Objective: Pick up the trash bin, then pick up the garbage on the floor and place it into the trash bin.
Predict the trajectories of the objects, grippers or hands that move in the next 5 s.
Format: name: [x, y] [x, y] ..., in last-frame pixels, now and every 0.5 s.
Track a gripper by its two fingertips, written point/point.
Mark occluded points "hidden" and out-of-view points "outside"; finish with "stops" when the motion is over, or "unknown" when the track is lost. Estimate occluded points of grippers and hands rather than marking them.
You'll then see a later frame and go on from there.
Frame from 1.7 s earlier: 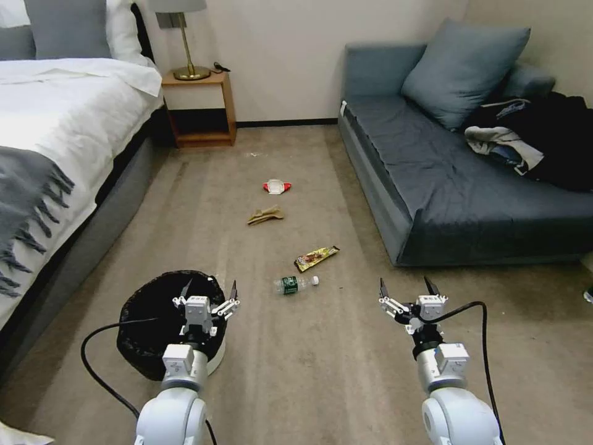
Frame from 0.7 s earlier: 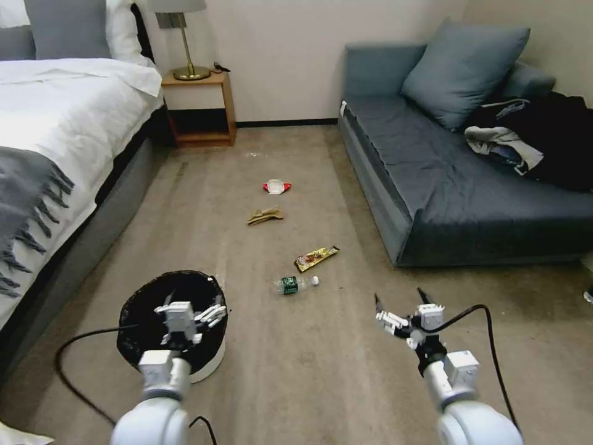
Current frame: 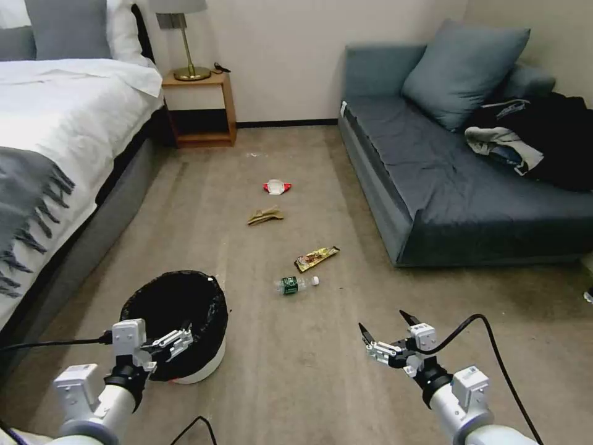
white trash bin with black liner: [172, 326] [172, 326] [172, 326] [172, 326] [172, 326] [172, 326] [172, 326] [172, 326] [175, 326] [170, 319] [149, 302]
robot's left gripper: [144, 320]/[192, 315] [109, 308]/[158, 300] [71, 308]/[119, 296] [84, 306]/[128, 295] [90, 307]/[131, 296] [96, 306]/[134, 294] [111, 311]/[148, 299] [121, 317]/[155, 305] [140, 316]/[157, 310] [135, 310]/[136, 310] [106, 286]/[107, 286]
robot's right gripper: [402, 313]/[361, 325] [400, 314]/[361, 327] [397, 318]/[358, 333] [396, 323]/[357, 338] [396, 325]/[357, 340] [395, 325]/[357, 339] [396, 324]/[358, 338] [395, 325]/[357, 339] [397, 325]/[359, 339] [396, 325]/[358, 339] [398, 317]/[359, 327]

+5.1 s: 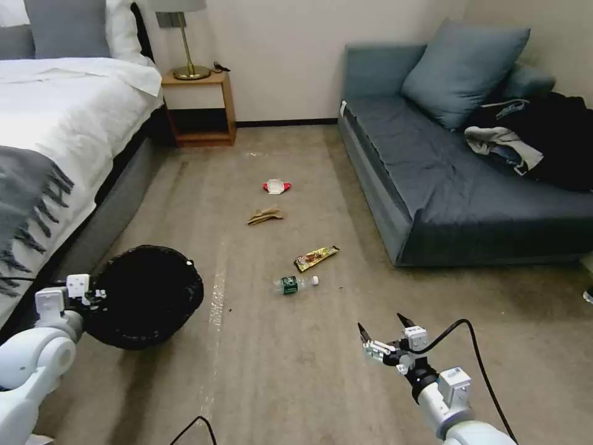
clear plastic bottle with green label: [296, 285] [296, 285] [296, 285] [296, 286] [296, 291] [295, 302] [295, 314] [295, 328] [294, 345] [295, 365] [294, 387]
yellow snack wrapper: [316, 258] [316, 258] [316, 258] [316, 259] [317, 264] [317, 273] [317, 283] [318, 294] [319, 308] [321, 324] [322, 340]
robot's right gripper: [400, 314]/[361, 323] [402, 306]/[363, 314] [399, 305]/[360, 314] [398, 304]/[359, 314] [396, 303]/[358, 313] [396, 303]/[357, 312] stops

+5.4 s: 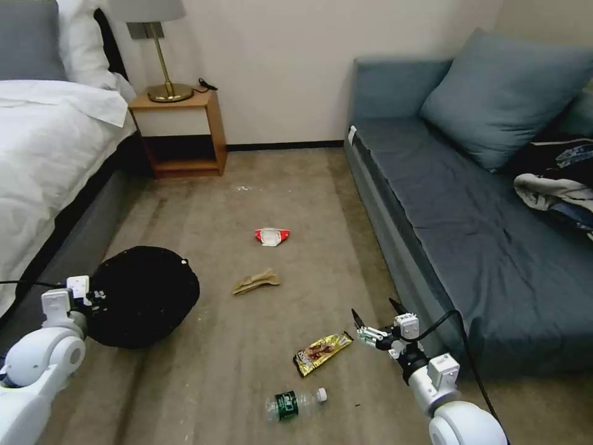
white trash bin with black liner: [143, 298] [145, 297] [149, 300] [151, 305] [150, 310] [152, 311] [154, 312] [156, 314] [158, 313] [160, 312] [163, 313]
clear plastic bottle with green label: [294, 404] [294, 404] [294, 404] [294, 404] [294, 404] [294, 404] [294, 404] [299, 386] [308, 356] [316, 325] [271, 303]
robot's left gripper: [99, 287]/[101, 287] [100, 286]/[102, 286] [106, 289]/[108, 288] [106, 298]/[107, 297] [106, 299]/[108, 299] [110, 301]/[111, 300] [111, 302]/[112, 302] [112, 304]/[113, 304] [114, 302]/[116, 302] stops
robot's right gripper: [391, 300]/[354, 311] [367, 280]/[340, 306] [331, 307]/[327, 348] [291, 349]/[299, 393] [279, 368]/[295, 410] [281, 375]/[298, 415] [280, 378]/[298, 417] [285, 380]/[301, 417] [288, 389]/[296, 408] [306, 353]/[309, 363] [285, 260]/[281, 267]

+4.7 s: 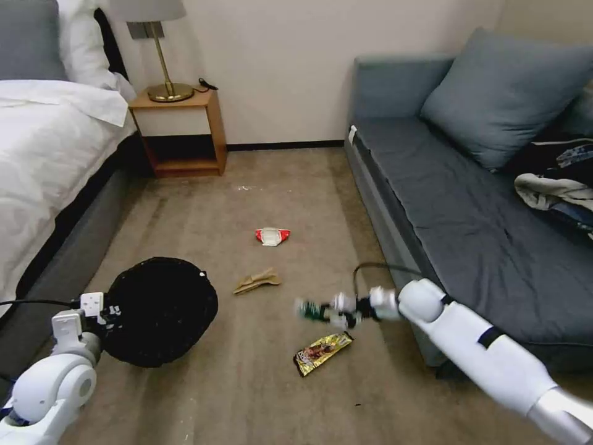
white trash bin with black liner: [160, 311] [164, 314] [169, 316] stops
clear plastic bottle with green label: [320, 313] [239, 296] [158, 279] [144, 279] [152, 285] [157, 299] [171, 331] [169, 333] stops
robot's left gripper: [115, 300]/[117, 300] [119, 300]/[121, 300] [125, 304]/[127, 304] [124, 308]/[126, 308] [124, 308]/[126, 307] [125, 308]/[126, 307] [126, 308]/[127, 307] [122, 306]/[124, 306] [122, 303]/[123, 303] [120, 306]/[122, 305] [122, 308]/[123, 308]
robot's right gripper: [317, 310]/[317, 319] [250, 252]/[245, 260] [171, 269]/[165, 279] [129, 280]/[122, 290] [156, 284]/[150, 293] [165, 286]/[152, 308] [181, 276]/[160, 311] [273, 230]/[268, 266] [317, 305]/[333, 337] [310, 325]/[331, 354] [309, 331]/[331, 357]

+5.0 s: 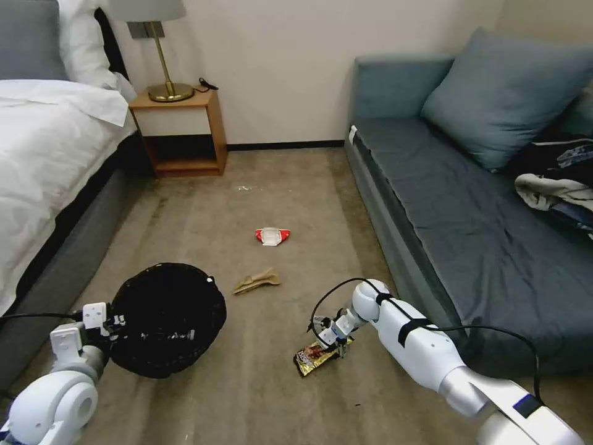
yellow snack wrapper: [322, 353] [323, 355] [322, 353] [322, 353] [319, 353] [319, 349] [319, 346] [315, 332] [298, 263] [229, 246] [187, 271]
robot's right gripper: [309, 331]/[331, 357] [311, 331]/[333, 356] [320, 332]/[342, 358] [313, 333]/[334, 359] [316, 335]/[331, 356] [323, 339]/[331, 351] [337, 337]/[337, 337] [330, 334]/[330, 334] [321, 275]/[321, 275] [244, 257]/[244, 257] [203, 289]/[203, 289]

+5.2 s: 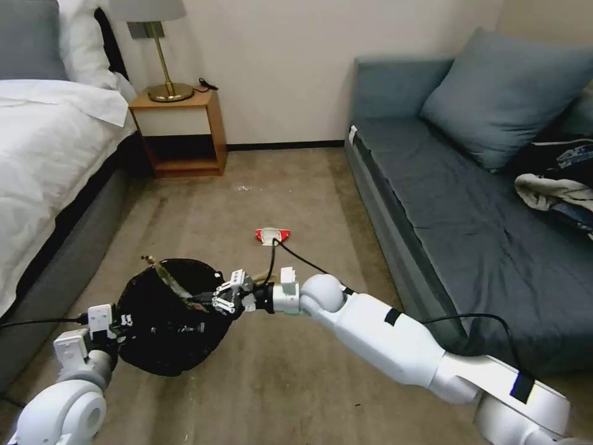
yellow snack wrapper: [174, 284] [170, 298] [166, 313] [162, 327] [162, 328] [161, 328] [162, 329] [164, 331] [164, 331] [160, 331] [159, 330]
robot's right gripper: [195, 297]/[195, 298] [172, 311]/[172, 313] [192, 295]/[184, 319] [272, 215]/[245, 241] [363, 227]/[319, 237] [385, 256]/[338, 263] [389, 259]/[345, 265] [384, 270]/[341, 277] [374, 278]/[332, 287] [369, 282]/[327, 292] [366, 285]/[325, 296]

